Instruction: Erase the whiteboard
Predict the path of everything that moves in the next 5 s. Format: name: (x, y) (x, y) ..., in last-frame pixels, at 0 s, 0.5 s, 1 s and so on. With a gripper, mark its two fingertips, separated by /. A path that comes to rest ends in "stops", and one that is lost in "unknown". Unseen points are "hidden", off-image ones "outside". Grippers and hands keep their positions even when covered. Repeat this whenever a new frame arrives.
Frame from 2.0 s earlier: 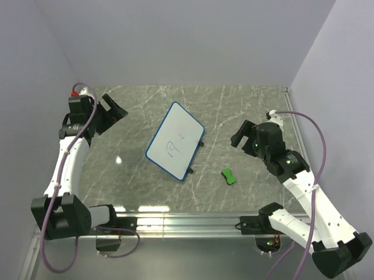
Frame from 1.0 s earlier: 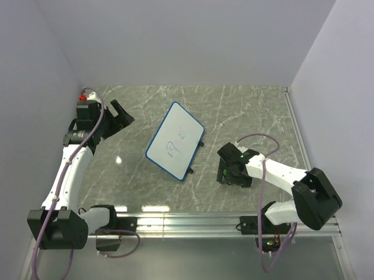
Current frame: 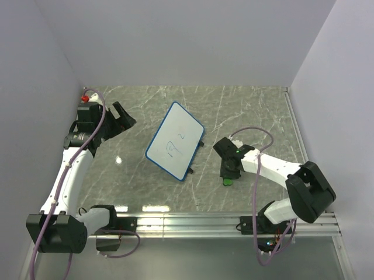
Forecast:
green bone-shaped eraser: (228, 177) (226, 176) (211, 151) (184, 125) (177, 129) (178, 137) (183, 144) (186, 136) (189, 133) (154, 142) (168, 146)
robot's left gripper: (118, 130)/(134, 120) (119, 130)/(135, 120) (128, 124)/(141, 117) (151, 127)/(159, 122) (160, 126)/(160, 126) stops
robot's right gripper: (224, 176)/(230, 177) (225, 177)/(227, 177) (214, 158)/(216, 158) (181, 118)/(183, 118) (175, 127)/(177, 128) (179, 138)/(181, 139) (183, 144)/(185, 145) (190, 132)/(192, 133) (188, 132)/(190, 133) (152, 140)/(154, 140) (170, 144)/(171, 144)

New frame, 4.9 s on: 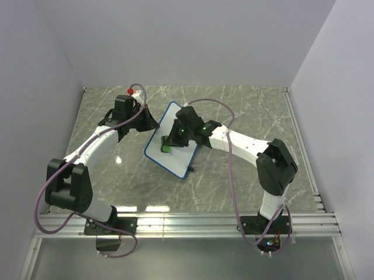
green bone-shaped eraser: (166, 145) (183, 154) (188, 158) (168, 143) (176, 156) (183, 164) (158, 139) (174, 161) (195, 155) (221, 157) (228, 159)
robot's left gripper: (159, 126)/(159, 126) (158, 126)/(159, 126) (159, 125)/(159, 125) (159, 125)/(159, 125) (159, 125)/(159, 125) (159, 124)/(159, 124) (159, 124)/(159, 124) (158, 124)/(158, 124) (160, 124)/(160, 124) (158, 128)/(163, 128) (150, 131)/(164, 129)
robot's right gripper: (166, 143)/(168, 144) (182, 152)/(184, 152) (187, 157)/(189, 158) (158, 130)/(160, 131) (178, 158)/(180, 159) (181, 162)/(183, 162) (157, 137)/(159, 137) (175, 161)/(177, 162) (188, 161)/(190, 162) (219, 148)/(231, 154) (216, 140)/(233, 147)

